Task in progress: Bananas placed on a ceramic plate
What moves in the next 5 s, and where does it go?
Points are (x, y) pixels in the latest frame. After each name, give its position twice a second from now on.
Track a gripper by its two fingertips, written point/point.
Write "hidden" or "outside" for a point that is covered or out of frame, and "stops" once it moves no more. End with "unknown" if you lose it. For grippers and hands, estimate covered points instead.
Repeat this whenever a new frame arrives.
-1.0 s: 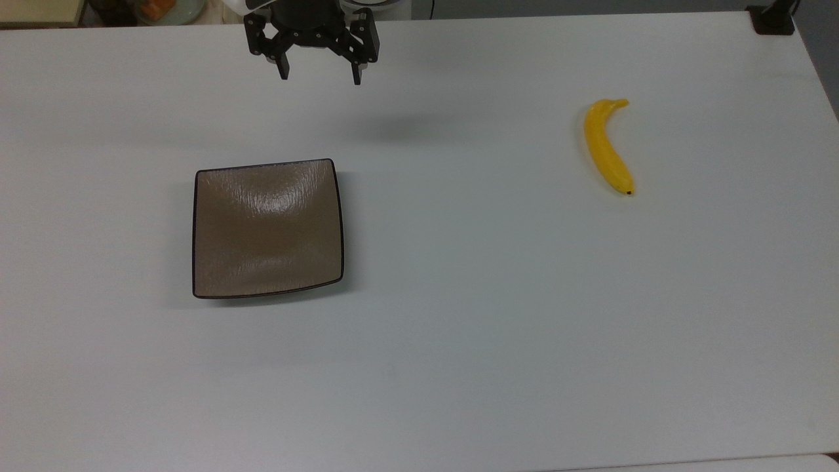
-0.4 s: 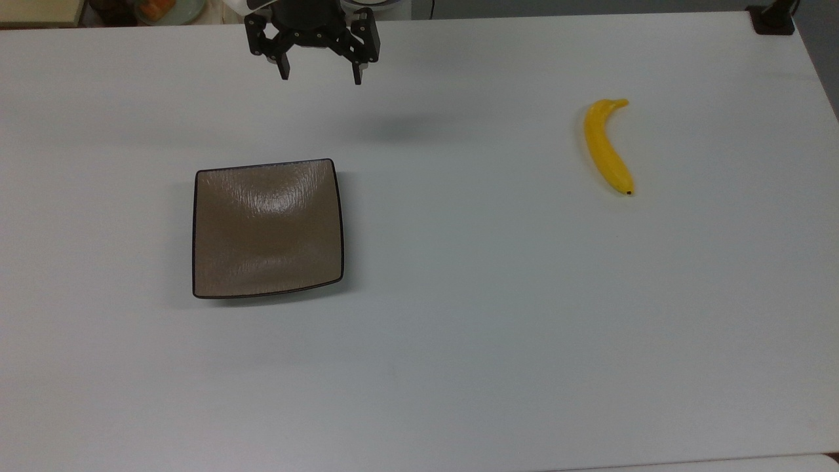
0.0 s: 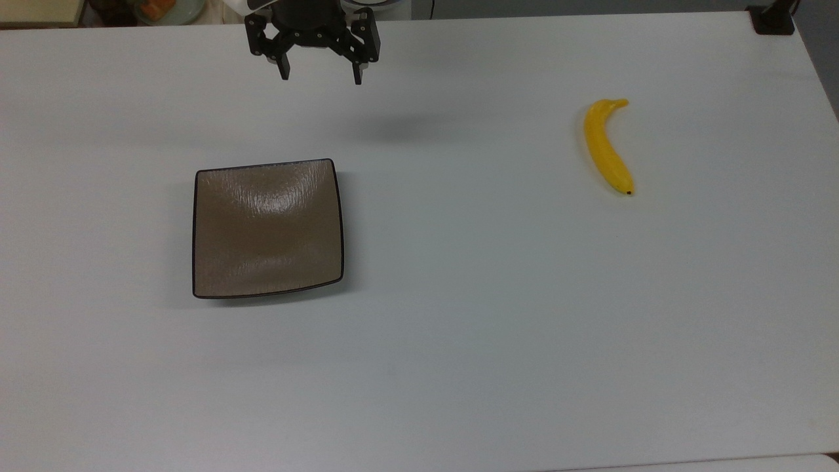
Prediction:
gripper: (290, 73)/(355, 78) (295, 74)/(361, 79) (313, 84)/(378, 87) (363, 97)/(426, 98) (457, 117)/(519, 118) (519, 124)/(579, 124) (555, 128)/(612, 126) (565, 139)/(618, 136) (573, 138)/(621, 134) (588, 142)/(604, 140) (569, 145)/(586, 142)

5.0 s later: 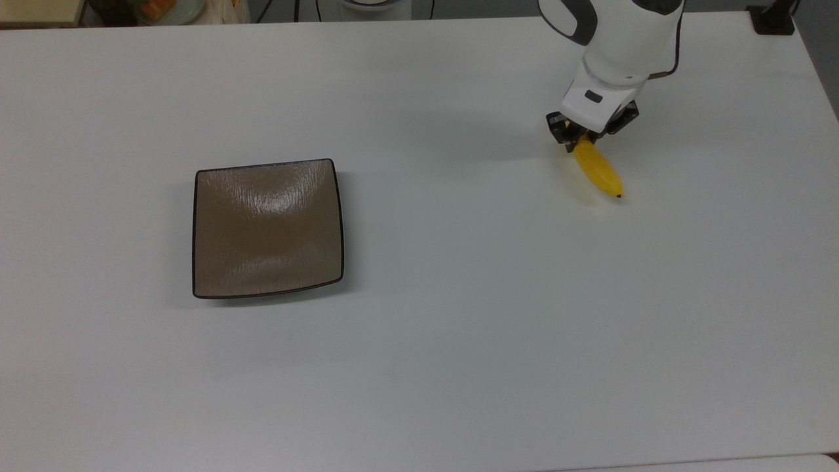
yellow banana: (591, 152) (547, 150) (476, 163) (382, 179) (316, 194) (293, 217) (275, 228) (272, 227) (278, 226) stops
gripper: (571, 145)/(587, 142) (523, 142)/(540, 138) (454, 155)/(472, 152) (361, 166)/(380, 164) (275, 185)/(295, 184) (235, 199)/(291, 199) (230, 196)/(295, 198) (262, 163)/(326, 169) (313, 100)/(380, 102) (324, 75)/(392, 77) (322, 72)/(389, 72)

